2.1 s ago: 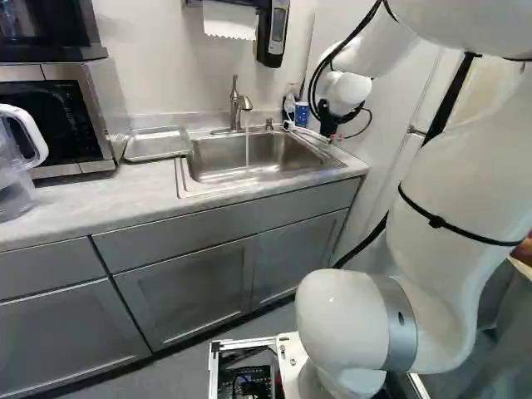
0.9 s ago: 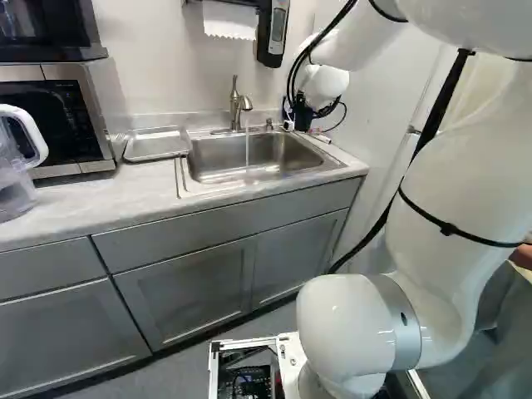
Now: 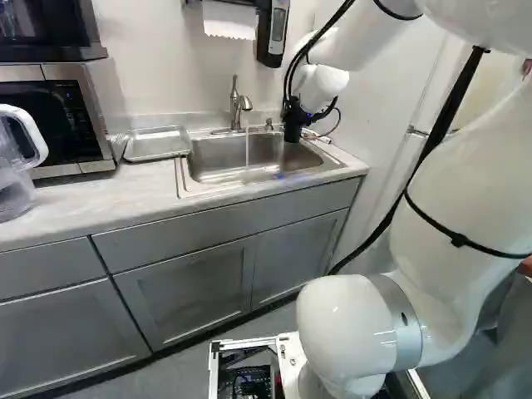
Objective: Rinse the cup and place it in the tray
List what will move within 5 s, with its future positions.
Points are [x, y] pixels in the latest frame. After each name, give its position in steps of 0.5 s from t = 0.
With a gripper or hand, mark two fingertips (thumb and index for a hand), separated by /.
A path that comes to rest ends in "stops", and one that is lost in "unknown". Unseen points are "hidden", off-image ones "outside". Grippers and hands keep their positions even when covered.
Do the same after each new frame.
dark blue cup: [293, 122] [284, 127] [274, 133] [266, 139] [265, 142] [264, 145] [261, 147] [255, 145] [252, 144] stops
robot gripper: [283, 119]/[303, 120] [273, 124]/[294, 125] [263, 130]/[285, 131] [255, 136]/[277, 136] [254, 140]/[275, 138] [253, 143]/[274, 141] [251, 146]/[272, 143] [246, 146]/[266, 140] [243, 144]/[263, 140] [241, 142]/[262, 139] [240, 140]/[262, 137]
human hand on the right: [527, 252]/[515, 267] outside outside outside outside outside outside [508, 234]/[490, 253] stops

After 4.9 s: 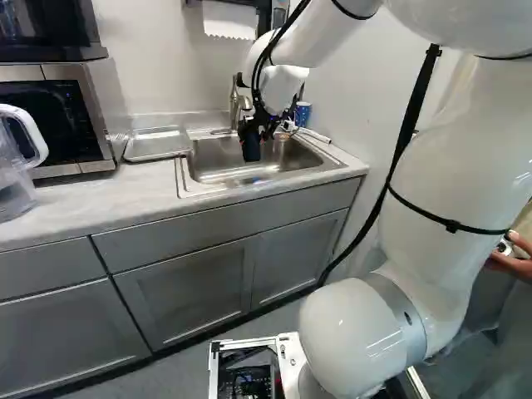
dark blue cup: [250, 140] [250, 140] [250, 140] [250, 140] [250, 140] [250, 140] [250, 140] [250, 140] [245, 141] [237, 142] [231, 133]
robot gripper: [240, 140]/[262, 137] [240, 140]/[262, 137] [240, 140]/[262, 137] [240, 140]/[262, 137] [240, 140]/[262, 137] [240, 140]/[262, 137] [240, 140]/[262, 137] [240, 140]/[262, 137] [236, 140]/[257, 138] [228, 142]/[249, 139] [221, 133]/[243, 129]

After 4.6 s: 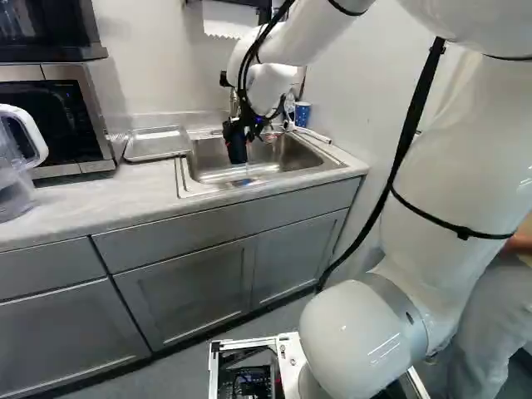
dark blue cup: [235, 142] [230, 131] [225, 120] [220, 105] [217, 95] stops
robot gripper: [226, 142]/[248, 139] [220, 130]/[242, 127] [214, 119]/[237, 115] [209, 104]/[232, 101] [205, 93]/[229, 91] [205, 91]/[229, 92] [205, 88]/[229, 94] [206, 86]/[228, 97] [208, 83]/[225, 100] [211, 82]/[223, 102] [213, 81]/[221, 103]

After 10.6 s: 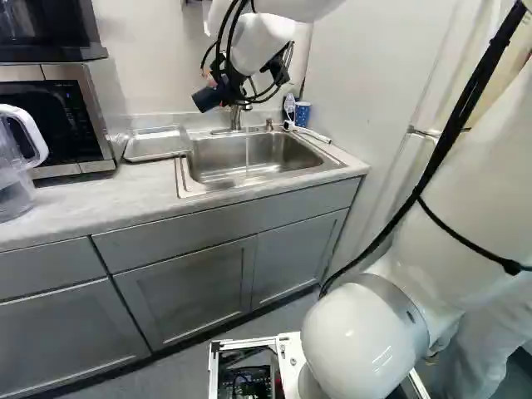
dark blue cup: [215, 94] [216, 95] [217, 95] [217, 95] [218, 95] [218, 95] [209, 94] [195, 94] [181, 95] [171, 99] [168, 105]
robot gripper: [211, 81]/[223, 103] [209, 83]/[225, 101] [207, 85]/[228, 98] [206, 88]/[229, 95] [205, 91]/[229, 93] [205, 92]/[229, 91] [197, 92]/[221, 90] [183, 93]/[207, 90] [169, 95]/[193, 92] [159, 99]/[184, 96] [156, 106]/[180, 102]
human hand on the right: outside outside outside outside outside outside outside [484, 234]/[474, 252] [478, 232]/[469, 252] [471, 231]/[464, 252] [469, 230]/[463, 252]

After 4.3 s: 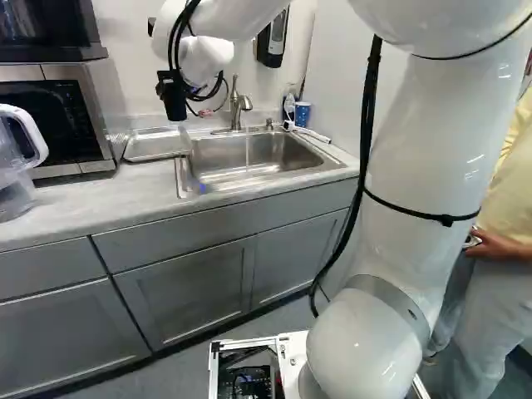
dark blue cup: [173, 96] [169, 102] [166, 109] [164, 115] [166, 120] [167, 126] stops
robot gripper: [160, 96]/[185, 93] [157, 103]/[182, 99] [153, 110]/[178, 106] [150, 116]/[178, 112] [147, 121]/[182, 116] [144, 126]/[185, 121] [141, 120]/[185, 115] [141, 110]/[187, 105] [147, 99]/[195, 94] [160, 89]/[209, 85] [176, 84]/[225, 82]
human hand on the left: outside outside outside [450, 211]/[441, 223] [449, 211]/[440, 221] [449, 211]/[439, 219] [453, 195]/[437, 199] [460, 180]/[443, 179] [462, 180]/[450, 177] outside outside
human hand on the right: [471, 231]/[464, 252] [470, 230]/[464, 252] [468, 230]/[463, 252] [467, 228]/[461, 250] [465, 225]/[456, 246] [464, 223]/[451, 242] [468, 205]/[447, 223] [476, 189]/[449, 208] [485, 191]/[460, 211] [500, 200]/[481, 219] [514, 215]/[498, 230]

